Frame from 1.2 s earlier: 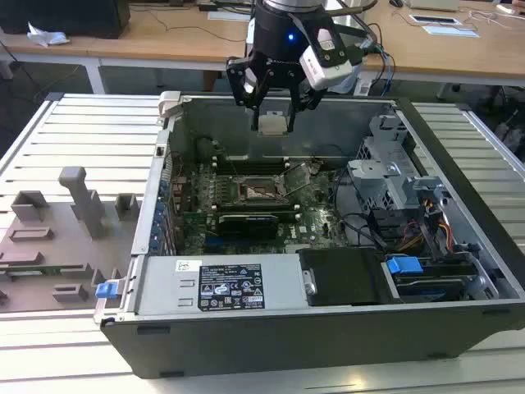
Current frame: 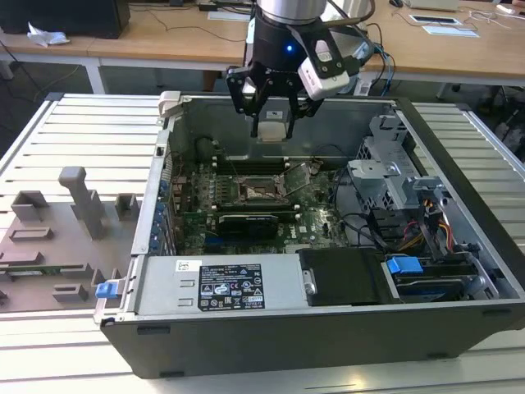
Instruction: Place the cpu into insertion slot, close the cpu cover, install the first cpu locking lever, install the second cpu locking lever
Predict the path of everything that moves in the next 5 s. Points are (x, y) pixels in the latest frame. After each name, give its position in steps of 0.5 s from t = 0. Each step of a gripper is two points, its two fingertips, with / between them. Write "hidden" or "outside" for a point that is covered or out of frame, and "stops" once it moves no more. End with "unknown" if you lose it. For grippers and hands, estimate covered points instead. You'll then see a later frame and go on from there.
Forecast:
silver square cpu: (272, 131) (271, 134) (271, 137) (271, 140) (270, 143) (270, 146) (269, 148) (269, 151) (269, 152) (269, 155) (268, 158)
gripper: (285, 137)/(257, 136) (285, 140)/(257, 139) (284, 143)/(256, 142) (284, 145)/(256, 144) (283, 149)/(256, 148) (283, 152)/(256, 151) (283, 154)/(256, 153) (282, 156)/(255, 155) (282, 158)/(255, 157) stops

